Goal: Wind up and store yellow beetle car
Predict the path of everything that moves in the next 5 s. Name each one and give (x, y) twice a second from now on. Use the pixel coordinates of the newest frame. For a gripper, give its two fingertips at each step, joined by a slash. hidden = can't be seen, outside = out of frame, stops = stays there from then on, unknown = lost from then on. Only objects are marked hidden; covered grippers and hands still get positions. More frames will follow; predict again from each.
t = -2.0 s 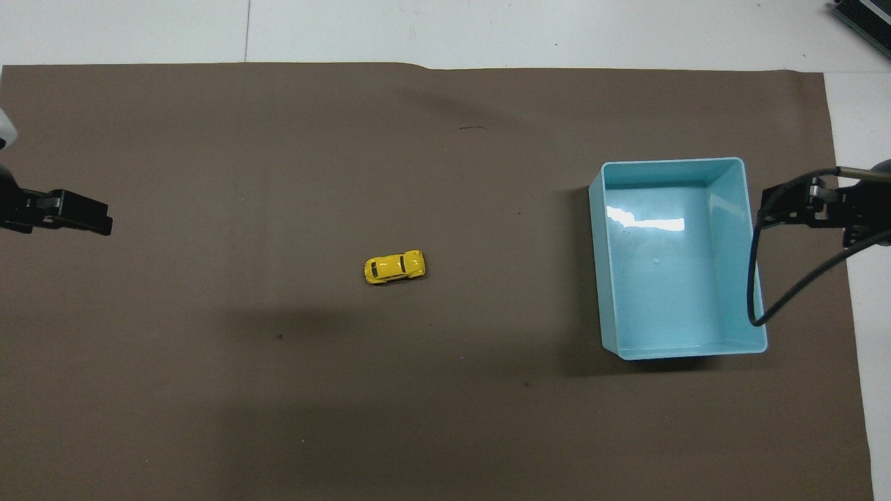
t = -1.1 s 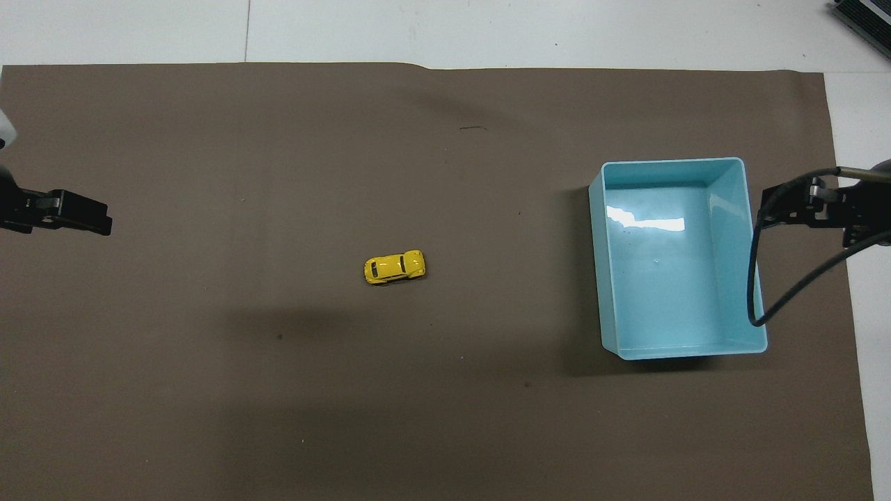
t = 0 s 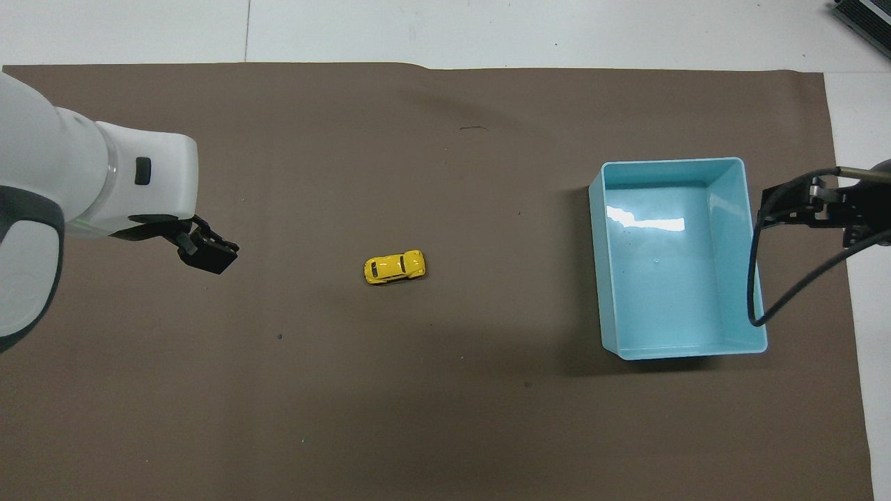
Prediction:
yellow beetle toy car: (395, 267) (395, 267) (395, 267) (395, 267) (395, 267) hidden hidden hidden hidden hidden (312, 252)
robot's left gripper: (229, 249)/(180, 199) (259, 237)/(236, 177) (327, 247)/(314, 191) (368, 274)/(356, 222) (391, 293)/(377, 243) (406, 299)/(393, 253) (399, 281)/(393, 258) (396, 280)/(390, 258) (372, 277)/(368, 255) (341, 270)/(337, 247) (310, 262)/(308, 239)

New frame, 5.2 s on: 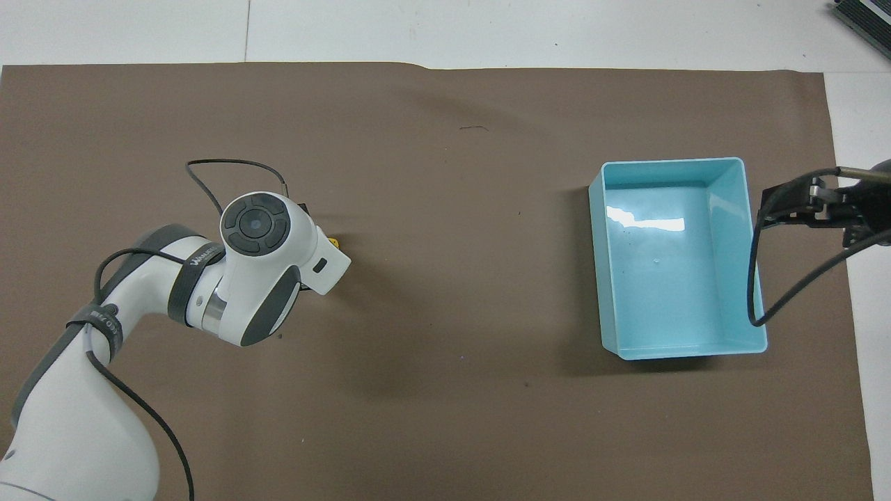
yellow beetle toy car: (312, 252) (318, 252) (396, 250) (530, 241) (562, 238) stops
robot's left gripper: (309, 261)/(306, 238) (296, 252)/(286, 201) (278, 210)/(236, 167) (182, 176)/(118, 164) (128, 213)/(54, 212) (96, 239)/(16, 239) (87, 241)/(7, 243) stops
robot's right gripper: (846, 236)/(764, 219) (846, 236)/(764, 219) (846, 236)/(764, 219) (846, 236)/(764, 219) (846, 236)/(764, 219) (846, 236)/(765, 219) (821, 231)/(740, 229) (767, 208)/(715, 265) (715, 200)/(698, 274) (618, 201)/(611, 265) (595, 212)/(592, 268)

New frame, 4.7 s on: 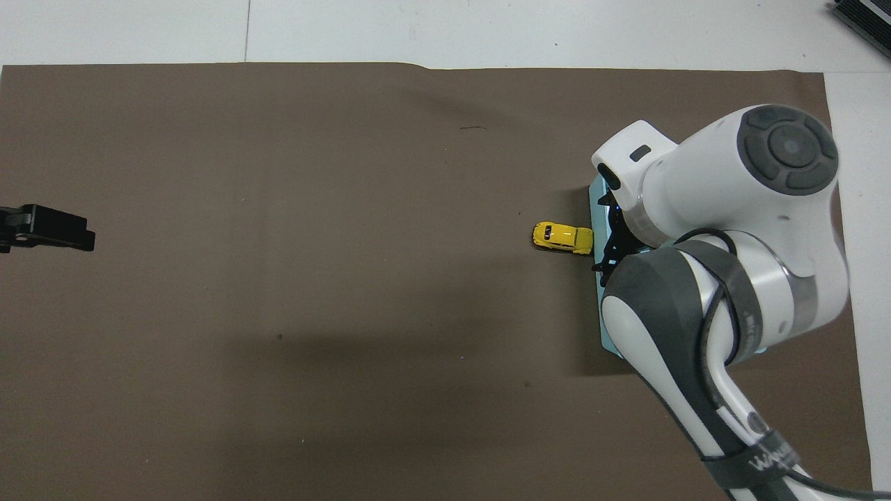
yellow beetle toy car: (562, 238) (562, 238) (562, 238) (562, 238) (562, 238) (561, 238) (554, 237) (553, 234) (555, 228) (580, 226) (626, 232)
robot's right gripper: (606, 205)/(600, 266) (589, 211)/(586, 264) (572, 214)/(570, 263) (557, 214)/(556, 261) (559, 217)/(558, 257) (557, 226)/(556, 248) (547, 226)/(546, 249) (549, 219)/(548, 242) (555, 209)/(554, 234) (607, 215)/(609, 241) (649, 238)/(652, 264)

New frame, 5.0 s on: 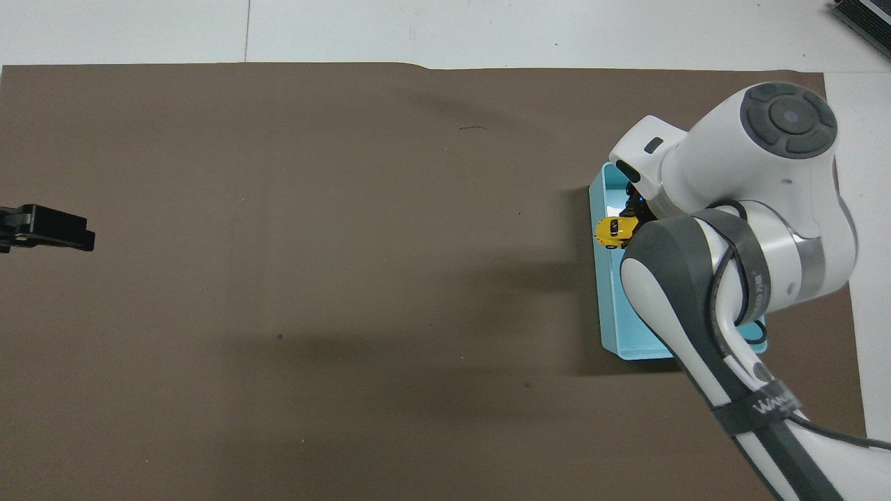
yellow beetle toy car: (631, 232) (677, 261) (670, 277) (674, 278) (667, 277) (662, 278) stops
robot's right gripper: (654, 241)/(657, 266) (668, 254)/(672, 279) (665, 267)/(669, 291) (665, 266)/(668, 290) (660, 264)/(663, 287) (658, 256)/(663, 295) (665, 241)/(672, 292) (683, 217)/(682, 273) (728, 204)/(703, 260) (765, 210)/(713, 252) (780, 220)/(711, 234)

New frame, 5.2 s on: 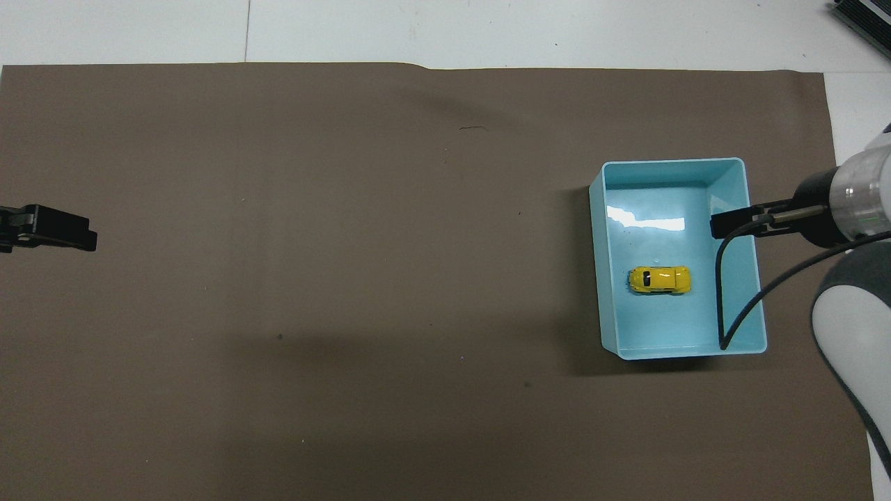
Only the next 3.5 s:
robot's right gripper: (789, 217)/(719, 226) (780, 210)/(708, 217) (745, 223)/(672, 230) (746, 229)/(673, 236) (776, 235)/(702, 239) (821, 242)/(745, 241) (801, 232)/(728, 237) (808, 224)/(733, 227)

